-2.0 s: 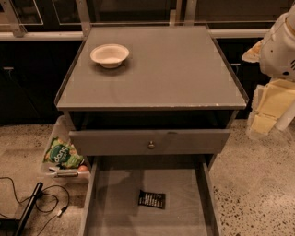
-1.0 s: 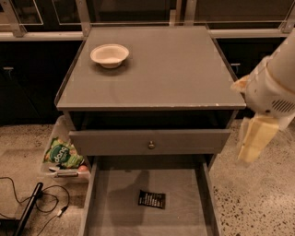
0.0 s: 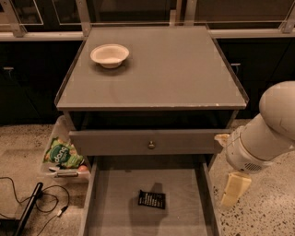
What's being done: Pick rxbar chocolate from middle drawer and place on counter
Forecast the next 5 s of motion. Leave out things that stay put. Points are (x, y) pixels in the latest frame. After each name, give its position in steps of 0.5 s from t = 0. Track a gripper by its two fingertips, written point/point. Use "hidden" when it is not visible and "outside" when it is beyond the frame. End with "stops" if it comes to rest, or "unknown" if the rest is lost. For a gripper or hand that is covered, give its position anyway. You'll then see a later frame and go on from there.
robot gripper with yellow fingers: (215, 137)/(224, 207) (203, 149)/(208, 212) (191, 160)/(192, 218) (181, 170)/(182, 225) (176, 173)/(176, 227) (170, 177)/(168, 229) (165, 180)/(160, 229) (162, 179)/(156, 227) (158, 179)/(152, 226) (156, 181)/(150, 227) (155, 181)/(150, 227)

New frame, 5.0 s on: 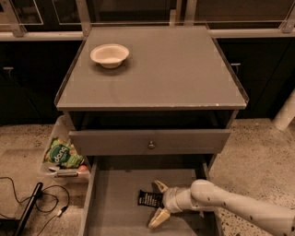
black chocolate rxbar: (152, 200) (152, 200) (151, 200) (150, 201) (149, 201) (150, 202) (152, 202) (158, 196) (167, 183) (177, 167) (183, 153)
robot gripper with yellow fingers: (155, 181)/(150, 227) (153, 184)/(149, 222) (152, 187)/(148, 217) (150, 190)/(147, 212) (148, 194)/(146, 207) (149, 194)/(147, 208) (150, 194)/(148, 208) (155, 187)/(154, 203) (164, 174)/(163, 190) (174, 158)/(173, 174) (180, 142)/(179, 160)

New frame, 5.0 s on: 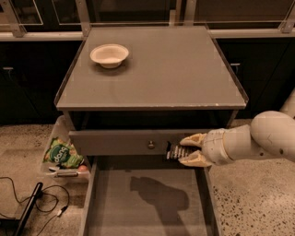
black chocolate rxbar: (183, 153) (185, 146) (190, 127) (186, 103) (182, 78) (178, 63) (175, 68) (175, 77) (175, 82) (175, 83) (174, 85)
robot gripper with yellow fingers: (180, 142)/(179, 160) (181, 136)/(180, 154) (185, 116)/(184, 135) (181, 91)/(180, 109) (177, 65)/(177, 84) (173, 50)/(173, 68) (170, 56)/(170, 73) (170, 66)/(170, 81) (171, 71)/(170, 85) (171, 71)/(170, 86) (171, 71)/(169, 89)

